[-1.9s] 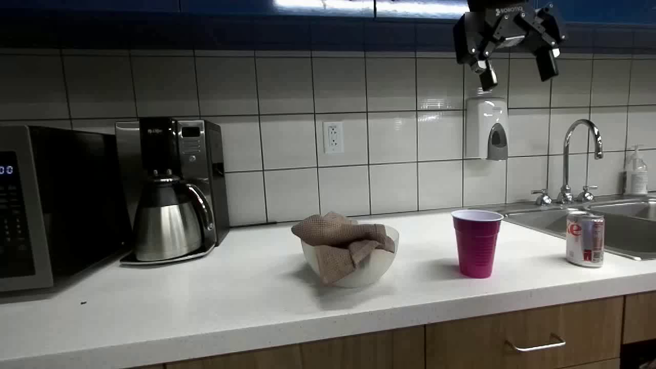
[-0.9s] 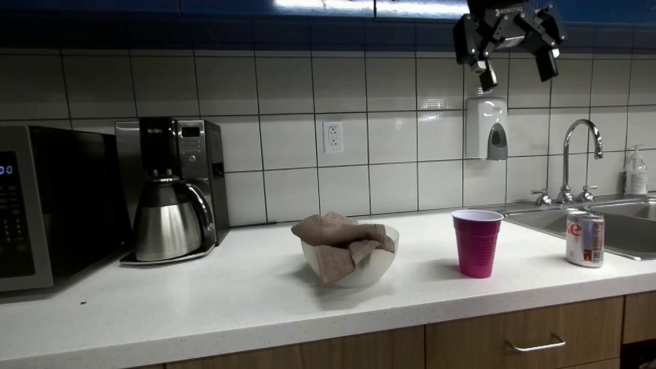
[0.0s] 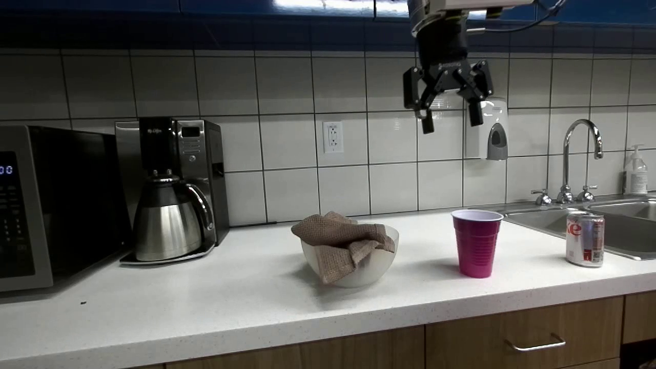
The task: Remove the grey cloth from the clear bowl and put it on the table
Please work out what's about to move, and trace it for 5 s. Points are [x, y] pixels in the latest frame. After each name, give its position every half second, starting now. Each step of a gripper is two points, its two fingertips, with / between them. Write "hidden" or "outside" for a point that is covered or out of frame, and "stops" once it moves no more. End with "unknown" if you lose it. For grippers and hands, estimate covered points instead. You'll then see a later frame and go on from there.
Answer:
gripper: [473, 126]/[431, 133] [423, 162]/[386, 167] [397, 181]/[362, 186] [374, 202]/[342, 209] [371, 219]/[339, 226] [363, 231]/[332, 238] [362, 238]/[330, 245] [363, 244]/[331, 249] [360, 253]/[339, 257] [354, 256]/[352, 256] [356, 254]/[354, 255]

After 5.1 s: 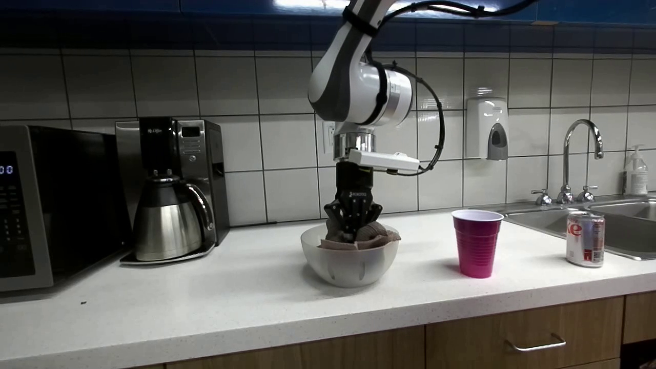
grey-brown cloth: [354, 251] [354, 241] [357, 225] [360, 209] [364, 193] [385, 185] [410, 176] [422, 181] [425, 192] [431, 205] [437, 218]
gripper: [356, 251]/[354, 251] [353, 232]/[351, 232] [354, 213]/[352, 213] [351, 191]/[349, 192] [362, 171]/[360, 171] [384, 159]/[382, 160] [408, 148]/[406, 149] [419, 153]/[417, 154] [425, 165]/[423, 165] [431, 184]/[429, 185] [435, 200]/[434, 201]

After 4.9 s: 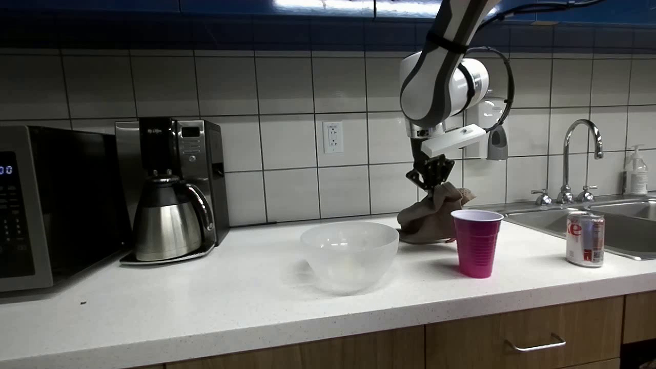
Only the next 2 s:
grey-brown cloth: [437, 217] [441, 225] [442, 240] stops
gripper: [434, 198]/[433, 199] [438, 209]/[435, 210] [442, 203]/[423, 211] [427, 189]/[401, 200] [416, 177]/[388, 188]

